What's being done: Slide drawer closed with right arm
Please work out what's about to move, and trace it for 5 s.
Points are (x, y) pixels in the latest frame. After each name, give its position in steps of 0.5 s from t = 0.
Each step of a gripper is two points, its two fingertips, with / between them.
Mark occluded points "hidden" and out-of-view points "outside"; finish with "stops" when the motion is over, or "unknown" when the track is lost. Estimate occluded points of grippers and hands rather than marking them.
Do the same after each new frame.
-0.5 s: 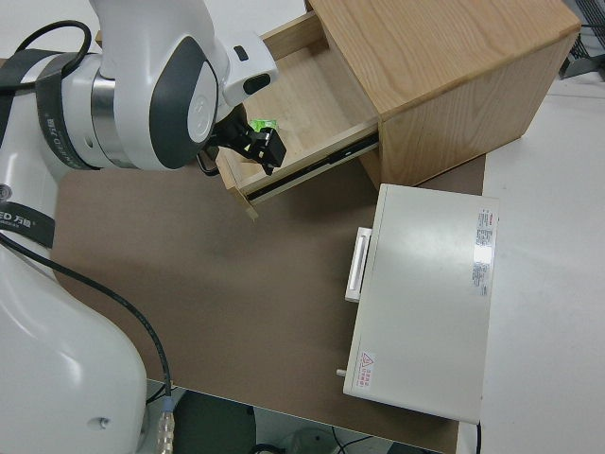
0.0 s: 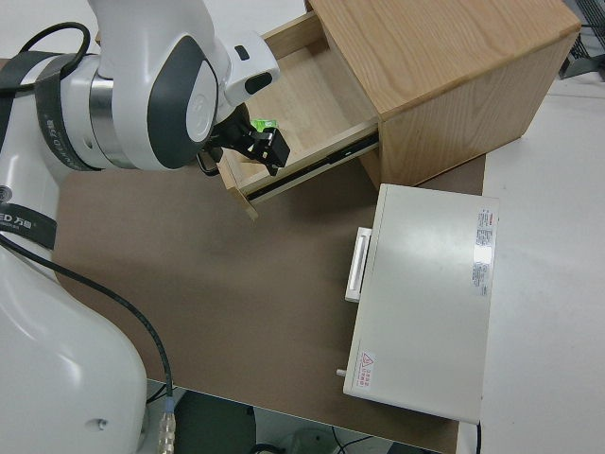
black robot gripper: (216, 162)/(273, 176) (216, 167)/(266, 178) (216, 171)/(258, 180) (214, 177)/(249, 183) (187, 188)/(207, 193) (162, 198)/(167, 202) (159, 200)/(165, 204) (157, 203)/(162, 206) (161, 201)/(166, 205) (179, 189)/(184, 193) (197, 177)/(202, 180)

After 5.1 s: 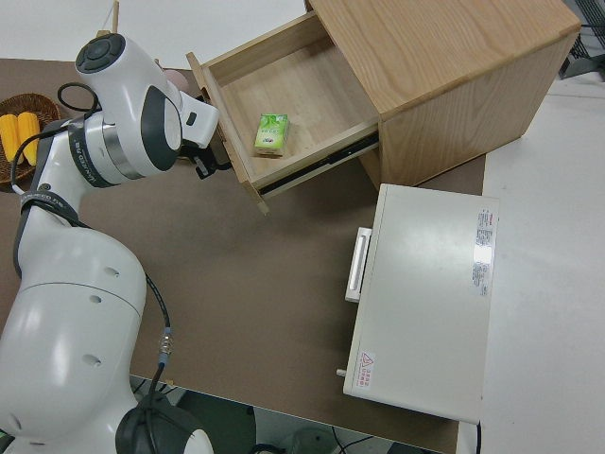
wooden drawer with black handle: (289, 109) (320, 94) (351, 79) (371, 69) (389, 61) (406, 53) stops
small green box: (271, 134) (304, 118) (337, 102) hidden hidden hidden hidden hidden hidden hidden hidden
black robot gripper: (199, 175)/(204, 179) (238, 164)/(243, 168) (277, 154)/(281, 157) (303, 150)/(308, 153) (327, 147)/(333, 150) (352, 145)/(358, 148) (309, 156)/(334, 159) (261, 168)/(307, 172) (236, 178)/(294, 183) (231, 185)/(289, 189) (224, 189)/(282, 192)

